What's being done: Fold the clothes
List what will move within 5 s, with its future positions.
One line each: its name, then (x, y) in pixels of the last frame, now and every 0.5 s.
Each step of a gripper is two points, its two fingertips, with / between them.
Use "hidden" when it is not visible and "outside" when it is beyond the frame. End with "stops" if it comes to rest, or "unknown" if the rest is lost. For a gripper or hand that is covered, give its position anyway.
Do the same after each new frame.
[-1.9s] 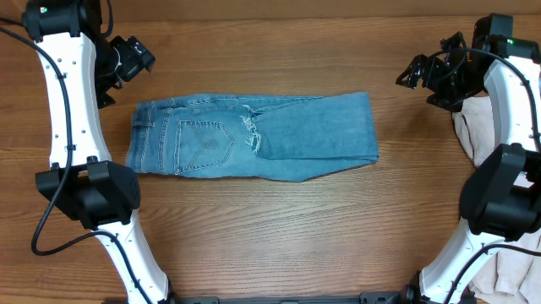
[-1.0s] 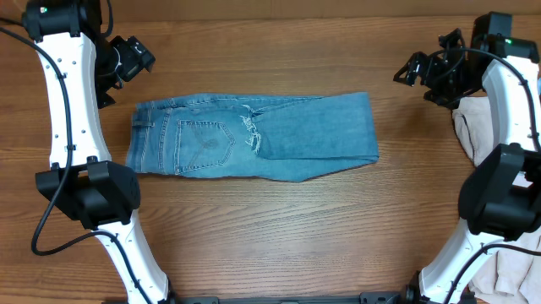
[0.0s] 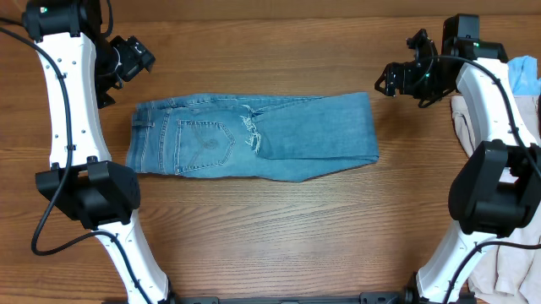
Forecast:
blue denim jeans: (253, 136) (253, 136) (290, 130) (345, 117) (342, 114) (326, 117) (319, 117) stops
robot's right gripper: (376, 87)/(406, 91) (361, 118)/(379, 122) (367, 128)/(367, 128) (470, 69)/(471, 69) (375, 73)/(375, 73) (325, 77)/(325, 77) (286, 90)/(288, 90) (280, 93)/(283, 93) (258, 97)/(276, 98) (363, 72)/(363, 72) (367, 110)/(367, 110)

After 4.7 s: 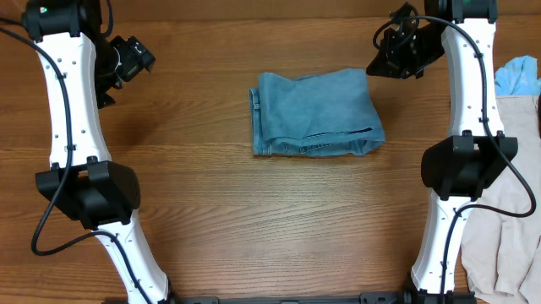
robot's right gripper: (368, 74)/(368, 74) (359, 135)/(359, 135) (358, 128)/(358, 128) (364, 109)/(364, 109) (392, 78)/(392, 78) (426, 96)/(427, 96) (368, 147)/(368, 147) (364, 156)/(364, 156) (332, 115)/(332, 115) (271, 130)/(271, 130) (260, 147)/(260, 147)

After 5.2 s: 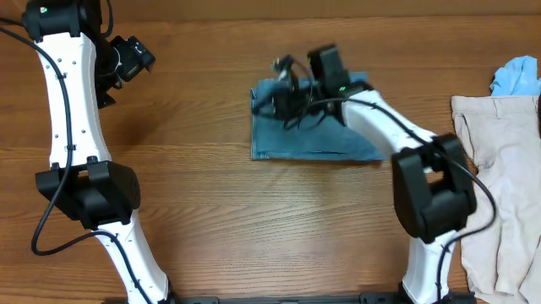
robot's left gripper: (116, 100)/(149, 70) (116, 100)/(149, 70) (116, 100)/(149, 70) (116, 100)/(149, 70) (116, 100)/(149, 70) (116, 100)/(149, 69) (154, 77)/(187, 50) (283, 88)/(322, 81) (255, 110)/(292, 105) (247, 124)/(284, 121) (250, 130)/(285, 126)
robot's right gripper: (254, 109)/(254, 109) (258, 97)/(258, 97) (273, 61)/(273, 61) (337, 74)/(340, 75) (472, 35)/(495, 63) (511, 46)/(531, 78) stops

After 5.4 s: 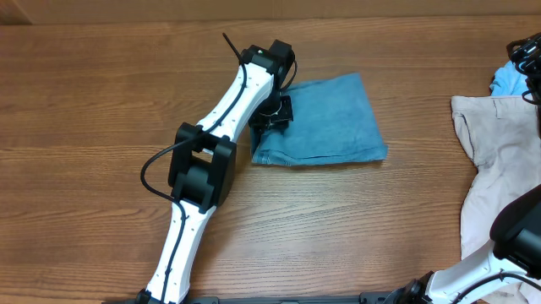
blue denim jeans: (316, 122) (309, 133) (304, 139) (304, 139) (304, 139) (304, 139) (304, 139) (304, 139) (306, 138) (299, 132) (235, 104)
robot's left gripper: (269, 135)/(280, 134) (247, 143)/(274, 139) (227, 142)/(265, 140) (245, 130)/(290, 133) (233, 163)/(274, 159) (234, 180)/(269, 167) (235, 172)/(270, 159) (234, 176)/(269, 163) (257, 167)/(259, 166) (260, 155)/(263, 155) (194, 115)/(197, 114)

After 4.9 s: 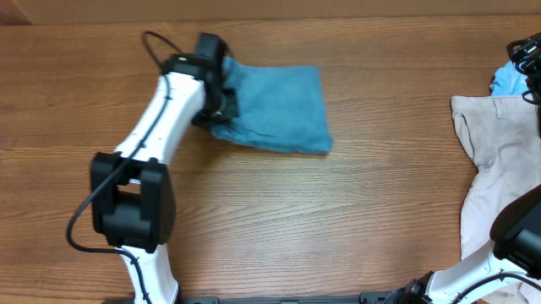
blue denim jeans: (271, 107) (91, 90) (58, 115) (59, 121) (60, 127) (61, 133) stops
robot's left gripper: (220, 119)/(223, 119) (72, 125)/(73, 122) (41, 157)/(42, 153) (69, 193)/(77, 154) (67, 144)/(69, 139) (61, 169)/(61, 168) (69, 132)/(70, 131) (139, 87)/(172, 62) (170, 85)/(206, 65) stops

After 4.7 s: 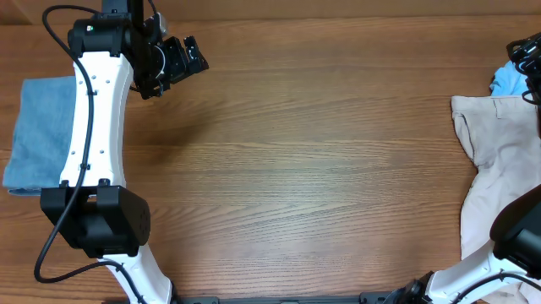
robot's left gripper: (170, 85)/(206, 65) (170, 85)/(206, 65) (170, 85)/(206, 65) (170, 85)/(206, 65) (170, 85)/(206, 65) (169, 85)/(206, 65) (169, 85)/(206, 65) (169, 85)/(206, 65) (169, 85)/(206, 65) (145, 68)/(194, 54) (147, 197)/(195, 192)
robot's right gripper: (511, 46)/(530, 78) (511, 44)/(532, 76) (435, 10)/(481, 11) (435, 210)/(483, 190) (403, 198)/(447, 184) (399, 173)/(441, 160) (389, 166)/(428, 162) (376, 173)/(415, 170) stops

